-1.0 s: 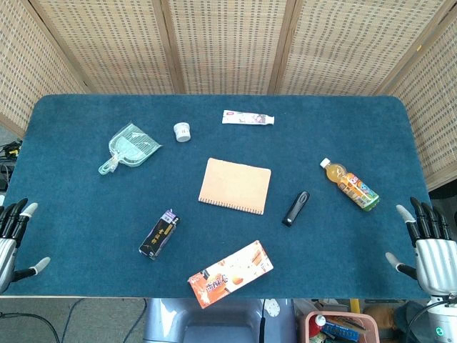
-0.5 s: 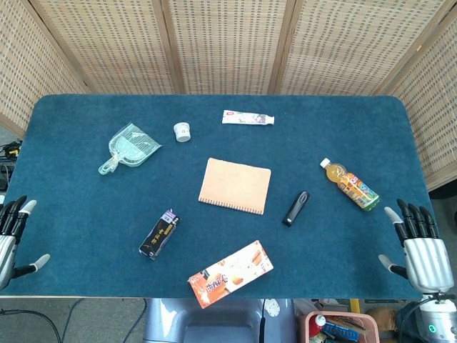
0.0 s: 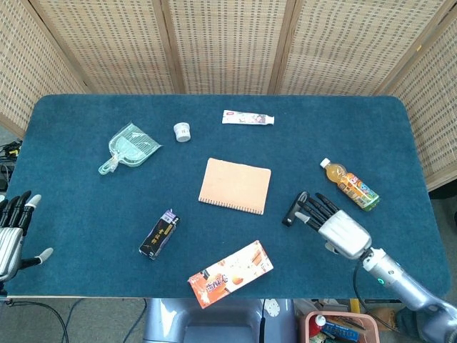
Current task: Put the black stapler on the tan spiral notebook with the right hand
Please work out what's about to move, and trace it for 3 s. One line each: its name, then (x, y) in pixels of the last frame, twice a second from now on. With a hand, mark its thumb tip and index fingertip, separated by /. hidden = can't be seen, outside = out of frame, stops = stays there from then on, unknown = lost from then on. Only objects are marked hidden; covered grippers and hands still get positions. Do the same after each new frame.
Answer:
black stapler: (296, 209) (296, 209) (298, 209) (276, 192) (245, 186) stops
left robot hand: (51, 249)/(39, 196) (52, 244)/(40, 191) (51, 242)/(39, 189) (51, 241)/(39, 188) (49, 238)/(35, 185) (47, 238)/(33, 185) (52, 242)/(40, 189)
right robot hand: (327, 245)/(296, 214) (298, 224)/(276, 214) (294, 221)/(283, 216) (273, 207)/(262, 205) (239, 200)/(229, 197) (236, 198)/(221, 185) (286, 197)/(263, 171)

